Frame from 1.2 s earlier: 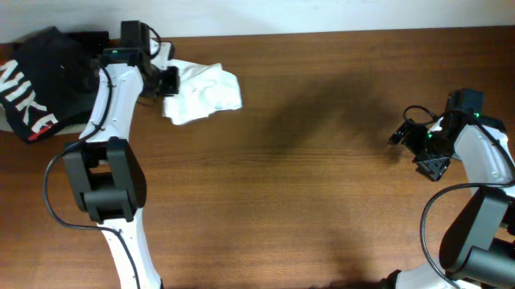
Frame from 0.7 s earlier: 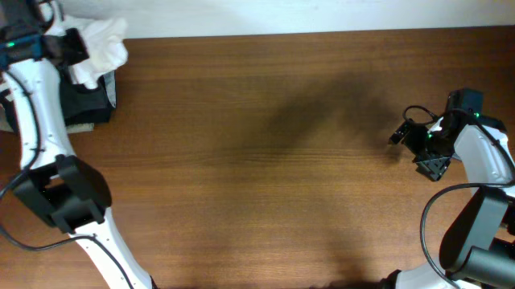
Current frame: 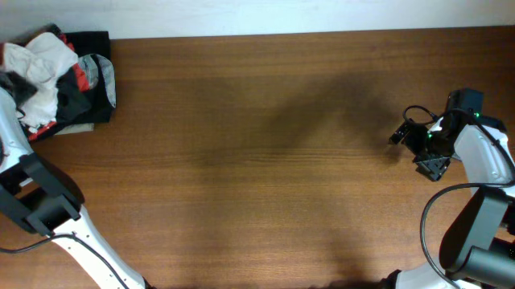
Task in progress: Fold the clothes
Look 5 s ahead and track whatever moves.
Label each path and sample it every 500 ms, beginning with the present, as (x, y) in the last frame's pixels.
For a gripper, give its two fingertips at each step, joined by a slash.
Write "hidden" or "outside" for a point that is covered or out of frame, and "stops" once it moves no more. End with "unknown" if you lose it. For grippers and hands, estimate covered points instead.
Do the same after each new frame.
robot's left gripper: (0, 115)/(23, 95) (23, 64)/(23, 64) (50, 14)/(50, 14) (57, 37)/(70, 30) (63, 69)/(106, 46) (63, 69)/(106, 47) (63, 69)/(106, 46) (63, 69)/(106, 47) (63, 69)/(106, 47) (63, 69)/(106, 47) (113, 139)/(161, 126)
robot's right gripper: (390, 142)/(417, 168) (390, 142)/(417, 168) (390, 142)/(417, 168) (390, 142)/(417, 168) (371, 127)/(389, 155) (374, 170)/(412, 162) (360, 208)/(404, 193) (355, 173)/(398, 160) (349, 179)/(389, 172) stops

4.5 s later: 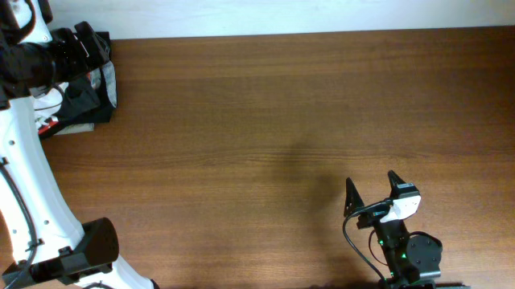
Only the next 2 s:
robot's left gripper: (63, 69)/(106, 47) (113, 139)/(161, 126) (125, 173)/(170, 171) (125, 181)/(167, 177) (128, 184)/(172, 182)

